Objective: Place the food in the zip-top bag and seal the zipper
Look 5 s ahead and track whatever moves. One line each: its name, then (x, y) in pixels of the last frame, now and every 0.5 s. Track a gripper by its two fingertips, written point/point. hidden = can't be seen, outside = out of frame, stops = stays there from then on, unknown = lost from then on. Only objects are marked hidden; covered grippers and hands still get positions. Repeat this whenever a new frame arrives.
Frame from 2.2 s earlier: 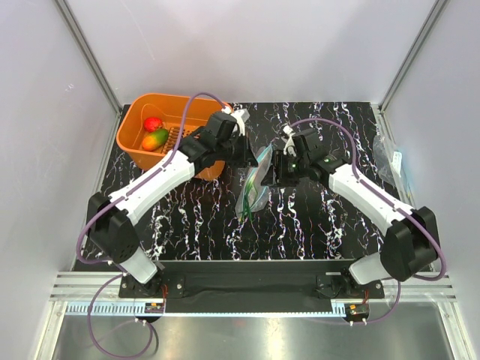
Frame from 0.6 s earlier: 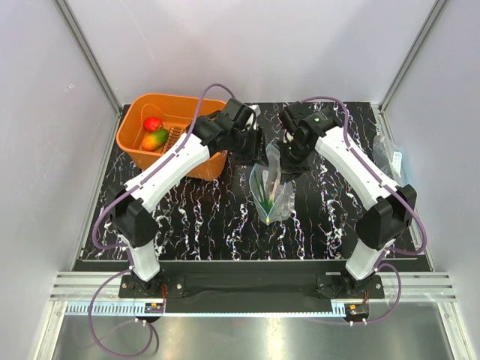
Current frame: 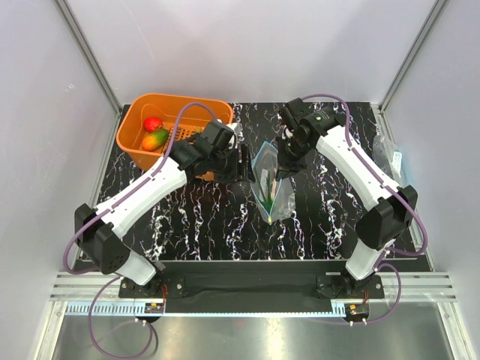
clear zip-top bag: (272, 184) (275, 187) (268, 178) (264, 172) (266, 171) (268, 170) (271, 172) (278, 176) (282, 179) (280, 177) (276, 178)
green onion: (269, 191) (270, 193) (267, 186) (266, 180) (267, 179) (269, 178) (274, 180) (279, 183) (283, 185) (283, 187) (280, 189)
robot's left gripper: (237, 181)/(255, 180) (255, 182)/(255, 182) (261, 163)/(261, 163) (264, 164)/(264, 164) (264, 163)/(264, 163) (264, 162)/(264, 162) (269, 146)/(269, 146) (253, 177)/(256, 176) (217, 143)/(242, 137) (188, 124)/(212, 119) (197, 142)/(217, 135)
robot's right gripper: (278, 179)/(278, 179) (277, 179)/(278, 179) (278, 180)/(290, 180) (277, 172)/(287, 172) (270, 166)/(280, 167) (271, 168)/(279, 169) (289, 141)/(289, 141) (297, 175)/(297, 175) (297, 174)/(297, 174) (290, 169)/(290, 169) (285, 175)/(285, 175)

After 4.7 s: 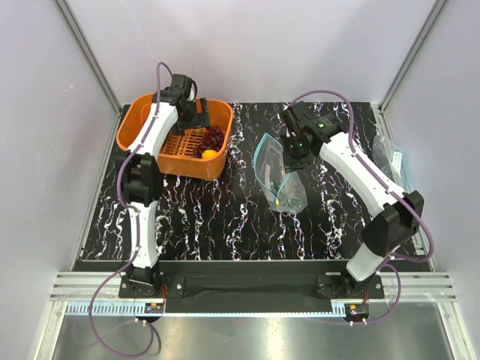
clear zip-top bag: (279, 176) (276, 177) (277, 175) (277, 173) (277, 171) (274, 172) (273, 168) (272, 164) (271, 167) stops
bunch of purple grapes: (209, 142) (209, 137) (208, 125) (208, 112) (221, 110) (254, 120) (267, 137) (270, 156) (269, 169) (271, 176) (270, 176)
green onion: (283, 187) (280, 189) (279, 187) (279, 186) (278, 185) (276, 184) (275, 181) (274, 181) stops
robot's left gripper: (185, 134)/(208, 129) (204, 144)/(223, 136) (215, 145)/(221, 143) (207, 119)/(213, 117) (214, 105)/(219, 103) (257, 118)/(261, 116) (265, 133)/(269, 131) (268, 156)/(272, 155) (253, 149)/(276, 147) (189, 121)/(213, 112) (149, 135)/(174, 133)
robot's right gripper: (288, 171)/(288, 171) (284, 176)/(284, 176) (284, 176)/(284, 176) (283, 173)/(283, 173) (278, 162)/(278, 162) (276, 164)/(276, 164) (280, 155)/(280, 155) (283, 154)/(283, 154) (285, 156)/(285, 156) (289, 160)/(289, 160) (288, 161)/(288, 161)

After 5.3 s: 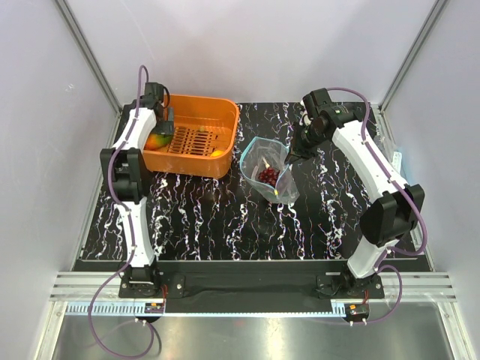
green and orange mango: (159, 139) (175, 126) (172, 127) (171, 127) (174, 126) (176, 131) (212, 121) (253, 134) (273, 163) (273, 175) (263, 175)
robot's left gripper: (141, 135)/(165, 136) (161, 144)/(174, 144) (164, 133)/(182, 131) (162, 124)/(184, 121) (167, 125)/(181, 124) (169, 133)/(183, 131) (194, 104)/(210, 104) (249, 135)/(262, 138) (266, 166)/(279, 167) (262, 157)/(285, 157) (203, 128)/(226, 121)

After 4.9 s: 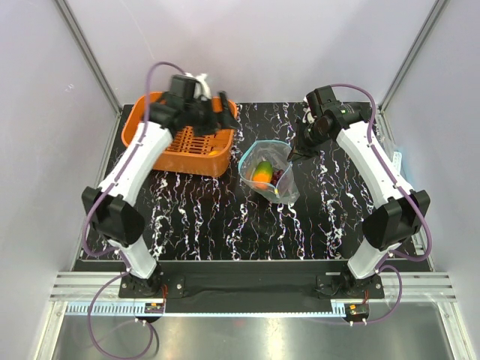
round red fruit: hidden hidden (157, 124) (158, 121) (159, 119) (161, 117) (174, 116) (195, 108) (233, 121) (263, 147) (275, 172)
robot's left gripper: (216, 132)/(239, 126) (167, 128)/(186, 113) (155, 126)/(163, 105) (151, 126)/(155, 105) (152, 129)/(155, 112) (154, 122)/(156, 111) (170, 125)/(172, 114) (181, 108)/(186, 98) (231, 116)/(238, 113) (257, 146)/(266, 148) (254, 148)/(275, 152)

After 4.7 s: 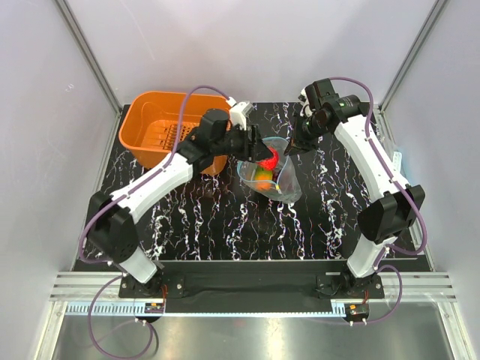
clear zip-top bag: (270, 170) (269, 172) (270, 175) (270, 176) (268, 177) (266, 178) (266, 182) stops
orange plastic basket: (177, 132) (177, 132) (177, 132) (176, 138) (173, 146) (173, 159) (170, 175) (168, 185) (167, 185) (167, 185) (172, 179)
green and orange mango: (263, 176) (263, 175) (262, 177) (262, 177) (260, 178) (257, 179) stops
round red fruit: (268, 157) (281, 185) (280, 187) (279, 188) (276, 188) (272, 190) (268, 193) stops
yellow lemon: hidden (211, 155) (211, 155) (211, 159) (210, 169) (211, 183) (209, 200) (207, 211) (207, 211) (207, 210) (211, 200)
oblong yellow-orange fruit: hidden hidden hidden hidden hidden (172, 187) (168, 203) (166, 214) (166, 214) (166, 214) (173, 206)
dark purple plum: hidden hidden hidden hidden hidden hidden hidden (191, 214) (191, 214) (191, 214) (198, 205)
robot's left gripper: (260, 151)/(272, 154) (240, 135)/(263, 138) (183, 129)/(208, 125) (161, 155)/(185, 152) (158, 163)/(180, 159) (156, 185)/(177, 179) (148, 211)/(173, 203) (148, 180)/(173, 170) (112, 161)/(136, 146) (98, 184)/(125, 174) (117, 191)/(123, 188)
robot's right gripper: (287, 154)/(287, 154) (287, 158)/(287, 158) (291, 166)/(291, 166) (294, 169)/(294, 169) (287, 168)/(287, 168) (284, 170)/(284, 170) (282, 176)/(282, 176) (283, 178)/(283, 178) (282, 174)/(282, 174) (283, 173)/(283, 173) (287, 173)/(287, 173)

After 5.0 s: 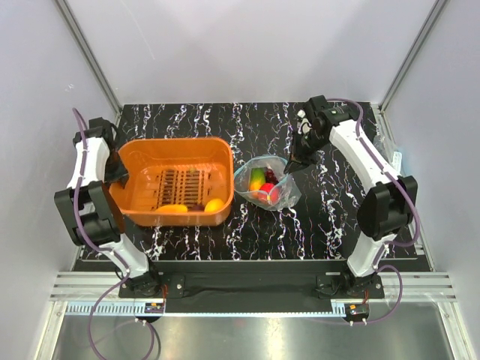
clear zip-top bag: (267, 183) (269, 185) (270, 187) (271, 187) (271, 187) (274, 185) (276, 182) (277, 177) (278, 177) (278, 179) (268, 177)
orange plastic basket: (173, 182) (172, 149) (179, 143) (185, 149) stops
bunch of purple grapes: (269, 177) (274, 180) (273, 183) (274, 182) (274, 183) (276, 182) (278, 181) (278, 180) (279, 179) (281, 178) hidden
green and orange mango: (257, 182) (259, 183) (260, 186) (260, 186) (261, 187) (263, 187) (266, 186) (266, 184) (268, 183) (272, 183) (277, 179)
round red fruit: (269, 193) (271, 196) (272, 199) (273, 198) (274, 199) (278, 197) (283, 194) (285, 190) (285, 190) (283, 195) (261, 195)
yellow lemon: (214, 206) (181, 131) (178, 131) (187, 139) (193, 142) stops
oblong yellow-orange fruit: (172, 211) (193, 147) (191, 149) (181, 176) (181, 179) (185, 180) (186, 180) hidden hidden hidden hidden
dark purple plum: (197, 210) (210, 139) (208, 133) (205, 149) (205, 152) (203, 153) (203, 154) hidden hidden hidden hidden
robot's left gripper: (114, 191)/(123, 187) (137, 184)/(139, 182) (155, 188)/(158, 183) (142, 181)/(162, 160) (157, 142)/(183, 131) (187, 135)/(212, 130) (231, 137)/(255, 141) (239, 180)/(264, 186) (232, 188)/(258, 184) (255, 170)/(255, 170) (279, 153)/(279, 153)
robot's right gripper: (286, 173)/(286, 173) (295, 187)/(295, 187) (295, 186)/(295, 186) (296, 182)/(296, 182) (297, 183)/(297, 183) (298, 177)/(298, 177) (297, 165)/(297, 165) (291, 156)/(291, 156) (291, 155)/(291, 155) (288, 168)/(288, 168) (282, 170)/(295, 172)

